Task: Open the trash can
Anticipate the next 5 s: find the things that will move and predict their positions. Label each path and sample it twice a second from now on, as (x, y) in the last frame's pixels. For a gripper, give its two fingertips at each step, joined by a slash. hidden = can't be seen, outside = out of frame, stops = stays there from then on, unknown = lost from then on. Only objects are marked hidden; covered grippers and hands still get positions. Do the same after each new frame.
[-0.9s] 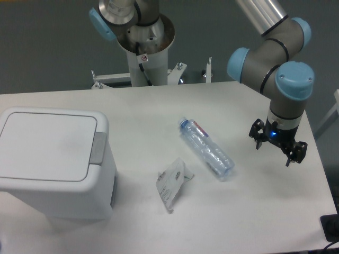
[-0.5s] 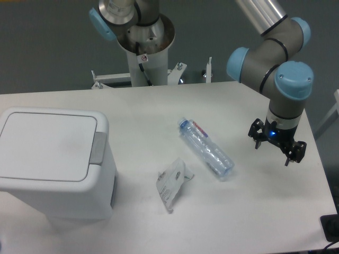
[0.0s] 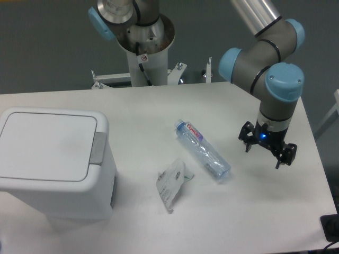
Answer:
white trash can lid: (47, 146) (47, 146) (47, 146) (47, 146) (47, 146) (47, 146) (42, 142) (20, 133) (6, 133) stops
gripper: (277, 165)/(249, 150) (259, 172)/(228, 161) (231, 181)/(199, 170) (208, 174)/(174, 166) (183, 171)/(146, 162) (143, 165)/(104, 152) (140, 165)/(102, 152) (136, 165)/(99, 152) (150, 164)/(111, 152) (232, 174)/(196, 167) (284, 176)/(248, 169)

